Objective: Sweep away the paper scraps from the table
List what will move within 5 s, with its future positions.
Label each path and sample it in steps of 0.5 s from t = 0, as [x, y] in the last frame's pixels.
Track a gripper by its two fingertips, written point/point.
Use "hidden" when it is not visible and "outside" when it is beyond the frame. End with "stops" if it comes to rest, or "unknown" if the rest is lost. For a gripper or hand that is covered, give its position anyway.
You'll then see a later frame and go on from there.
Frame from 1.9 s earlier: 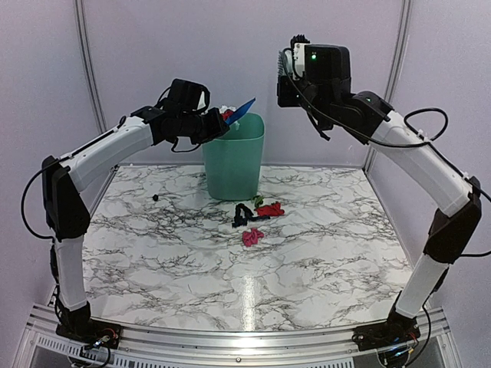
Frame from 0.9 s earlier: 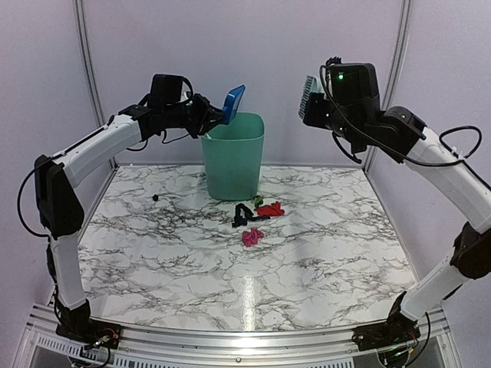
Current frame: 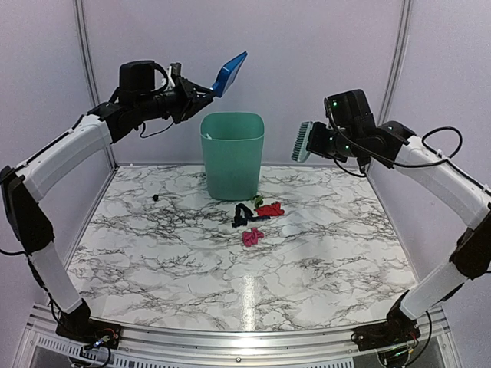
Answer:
blue dustpan: [227, 76] [203, 109] [196, 160] [196, 193] [198, 204] [201, 212] [208, 227] [221, 247] [231, 256] [236, 256] [242, 254]
mint green hand brush: [304, 142] [288, 166] [270, 176] [261, 186] [257, 207] [274, 224] [282, 192] [303, 185] [298, 212] [286, 226] [276, 232]
pink paper scrap: [252, 237] [255, 237] [255, 237] [255, 237] [256, 238] [271, 257] [278, 263] stops
red paper scrap: [270, 209] [270, 209] [270, 209] [270, 209] [272, 214] [287, 228] [291, 229] [291, 229] [290, 231] [283, 243] [269, 248]
long dark navy paper scrap: [245, 215] [245, 215] [245, 215] [246, 216] [250, 223] [266, 242] [272, 244] [272, 244] [271, 244] [264, 250] [253, 248]
green paper scrap: [258, 201] [258, 201] [258, 201] [258, 201] hidden hidden [282, 225] [282, 225] [281, 227] [273, 237] [261, 243]
robot's left gripper: [211, 98]/[213, 94] [179, 127]/[182, 126] [167, 182]/[170, 184] [165, 211]/[169, 215] [167, 219]/[170, 222] [171, 224]/[173, 228] [178, 234]/[180, 238] [192, 253]/[193, 258] [202, 258]/[204, 262] [207, 258]/[209, 262] [214, 256]/[215, 260]
robot's right gripper: [312, 142]/[312, 142] [300, 161]/[300, 162] [276, 172]/[277, 172] [268, 182]/[268, 183] [269, 203]/[269, 204] [285, 216]/[285, 217] [292, 192]/[292, 193] [313, 176]/[313, 176] [297, 207]/[297, 206] [289, 224]/[289, 224] [278, 229]/[279, 229]

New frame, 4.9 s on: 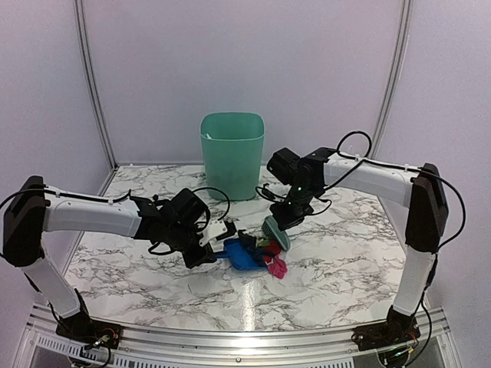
blue dustpan: [242, 255] [243, 252] [240, 240] [236, 222] [233, 203] [231, 182] [235, 158] [237, 143] [238, 131] [238, 123] [236, 119]
mint green hand brush: [277, 232] [267, 231] [259, 221] [256, 202] [256, 183] [255, 162] [253, 137] [251, 122] [259, 108] [260, 94] [277, 82]
pink paper scrap: [276, 266] [279, 261] [274, 247] [272, 231] [278, 221] [298, 236] [308, 237] stops
red paper scrap: [271, 248] [258, 248] [249, 239] [244, 219] [244, 199] [242, 178] [240, 151] [238, 135] [241, 125] [243, 116] hidden
long dark navy paper scrap: [254, 248] [245, 246] [238, 232] [230, 210] [228, 189] [227, 167] [229, 145] [231, 131] [234, 122] [234, 115] hidden
green paper scrap: [263, 243] [248, 241] [240, 229] [235, 209] [233, 189] [230, 168] [227, 143] [226, 129] [228, 121] [225, 116] [222, 116]
robot's left gripper: [213, 256]/[214, 260] [216, 254]/[218, 258] [209, 241]/[212, 245] [204, 227]/[207, 231] [205, 206]/[209, 210] [206, 187]/[209, 190] [206, 163]/[210, 167] [211, 148]/[214, 151] [215, 139]/[219, 141] [217, 134]/[221, 135] [217, 129]/[220, 128]
robot's right gripper: [280, 229]/[280, 229] [272, 230]/[273, 230] [263, 217]/[264, 217] [262, 201]/[262, 201] [264, 180]/[264, 180] [262, 161]/[263, 161] [262, 137]/[263, 137] [260, 123]/[261, 123] [267, 109]/[267, 109] [268, 98]/[268, 98] [283, 87]/[283, 87]

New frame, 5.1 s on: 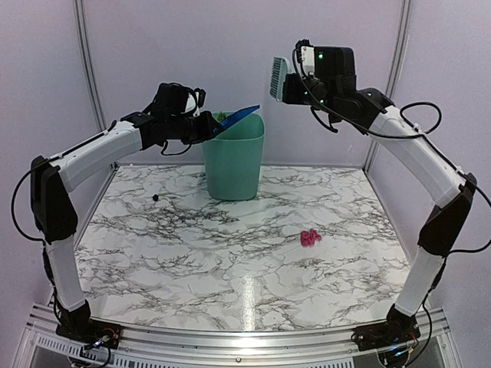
blue dustpan: [236, 118] [236, 121] [229, 108] [188, 67] [122, 107] [125, 174] [139, 189] [152, 203] [168, 220] [200, 239] [193, 217]
mint green hand brush: [281, 80] [291, 86] [293, 88] [277, 84] [195, 117] [176, 145] [227, 151] [285, 167] [329, 192] [325, 218] [310, 226]
tiny black paper scrap: [156, 198] [156, 198] [156, 198] [156, 198] [156, 198] [156, 198] [156, 198] hidden hidden hidden [185, 232]
robot's left gripper: [218, 131]/[221, 130] [219, 131]/[222, 128] [223, 122]/[223, 118] [173, 85]/[175, 81] [107, 128]/[111, 125] [110, 185]/[115, 184] [129, 202]/[133, 202] [141, 205]/[145, 205] [151, 227]/[155, 227] [181, 247]/[185, 249] [171, 219]/[175, 221]
robot's right gripper: [288, 84]/[289, 84] [297, 90]/[298, 90] [304, 95]/[305, 95] [284, 89]/[284, 89] [203, 121]/[204, 121] [188, 149]/[188, 150] [233, 148]/[234, 148] [305, 164]/[306, 164] [337, 191]/[338, 191] [328, 210]/[328, 210] [314, 224]/[315, 224]

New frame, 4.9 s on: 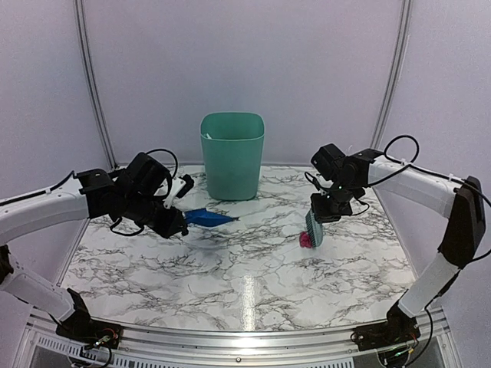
blue dustpan: [204, 218] [160, 216] [151, 224] [157, 227] [166, 230] [178, 233] [196, 241] [213, 251] [221, 258] [217, 256] [207, 249]
mint green hand brush: [315, 226] [295, 227] [287, 229] [286, 229] [284, 231] [283, 232] [281, 231] [282, 230] [280, 229] [271, 228] [263, 228]
pink paper scrap: [307, 239] [288, 239] [279, 240] [275, 242] [273, 243] [272, 244] [269, 245] [268, 243] [266, 243] [257, 243] [247, 241]
tiny black paper scrap: [185, 232] [185, 232] [185, 232] [186, 232] [191, 230] [198, 229] [215, 232] [233, 237] [238, 238] stops
robot's left gripper: [181, 225]/[185, 227] [137, 224]/[141, 225] [136, 227]/[140, 229] [136, 229]/[138, 233] [139, 229]/[141, 232] [150, 234]/[151, 237] [168, 237]/[168, 241] [183, 244]/[182, 248] [191, 250]/[190, 254] [191, 252]/[191, 256] [177, 244]/[178, 248]
robot's right gripper: [318, 221]/[319, 221] [298, 225]/[299, 225] [291, 225]/[292, 225] [291, 226]/[291, 226] [289, 228]/[290, 227] [289, 228]/[289, 228] [287, 226]/[288, 226] [289, 224]/[290, 224] [288, 223]/[289, 223] [274, 224]/[275, 224] [270, 222]/[270, 222]

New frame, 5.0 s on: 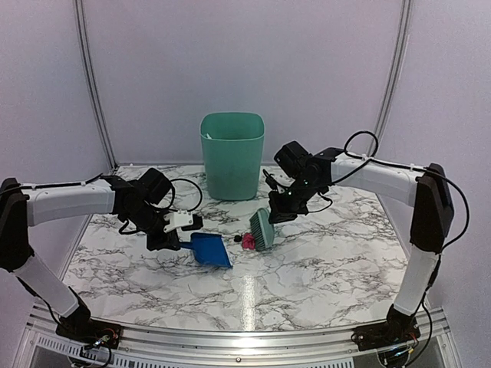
blue dustpan: [207, 249] [213, 244] [218, 241] [218, 242] [218, 243] [218, 243] [218, 243] [219, 243] [218, 244] [217, 246] [215, 248]
mint green hand brush: [263, 228] [252, 225] [243, 224] [251, 214] [267, 206] [272, 212] [262, 219] [253, 222] [249, 224] [253, 220] [269, 223]
pink paper scrap: [248, 241] [239, 240] [231, 239] [239, 234] [262, 228] [279, 224] [273, 222] [264, 223] hidden [262, 237] [261, 236]
tiny black paper scrap: [238, 238] hidden hidden hidden [234, 229] stops
robot's left gripper: [177, 244]/[178, 248] [187, 235]/[187, 239] [189, 239]/[190, 242] [188, 241]/[189, 244] [187, 242]/[188, 246] [188, 243]/[188, 246] [188, 243]/[189, 246] [188, 244]/[189, 247] [189, 246]/[190, 249] [187, 248]/[188, 251] [185, 249]/[186, 252]
robot's right gripper: [270, 222]/[270, 222] [261, 219]/[261, 219] [250, 216]/[251, 216] [256, 209]/[256, 209] [279, 193]/[280, 193] [277, 207]/[277, 207] [263, 214]/[264, 213] [256, 221]/[257, 220] [253, 221]/[254, 220] [259, 216]/[259, 216] [271, 210]/[272, 210]

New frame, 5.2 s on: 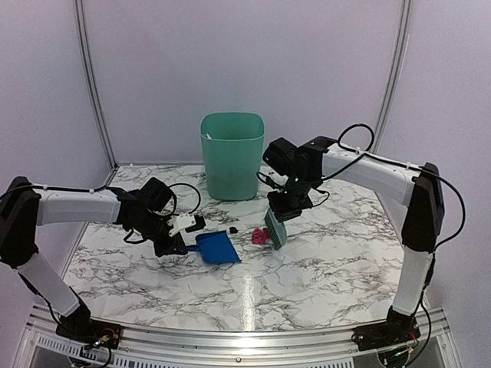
blue dustpan: [215, 248] [216, 247] [220, 241] [221, 239] [218, 234] [221, 201] [226, 156] [235, 128] [232, 116] stops
mint green hand brush: [276, 226] [266, 225] [249, 220] [238, 222] [237, 215] [242, 175] [248, 137] [249, 108] [258, 102] [257, 109] [293, 112]
pink paper scrap: [260, 236] [254, 233] [238, 228] [229, 229] [222, 226] [224, 186] [230, 142] [232, 114] [241, 106] [232, 105] hidden
tiny black paper scrap: [233, 230] [233, 230] [228, 229] [214, 233] [210, 228] [212, 194] [220, 150] [222, 124] hidden hidden hidden
robot's left gripper: [184, 249]/[185, 253] [186, 250]/[187, 253] [190, 242]/[191, 245] [193, 241]/[194, 244] [189, 234]/[191, 237] [190, 201]/[192, 205] [193, 162]/[195, 165] [210, 136]/[213, 138] [210, 127]/[214, 128] [211, 126]/[214, 125] [214, 130]/[217, 129]
robot's right gripper: [279, 220]/[280, 220] [268, 218]/[268, 218] [251, 217]/[252, 217] [243, 220]/[243, 220] [242, 211]/[243, 211] [251, 166]/[252, 165] [259, 134]/[259, 134] [262, 106]/[263, 106] [267, 103]/[268, 103] [265, 113]/[266, 113] [306, 114]/[307, 114]

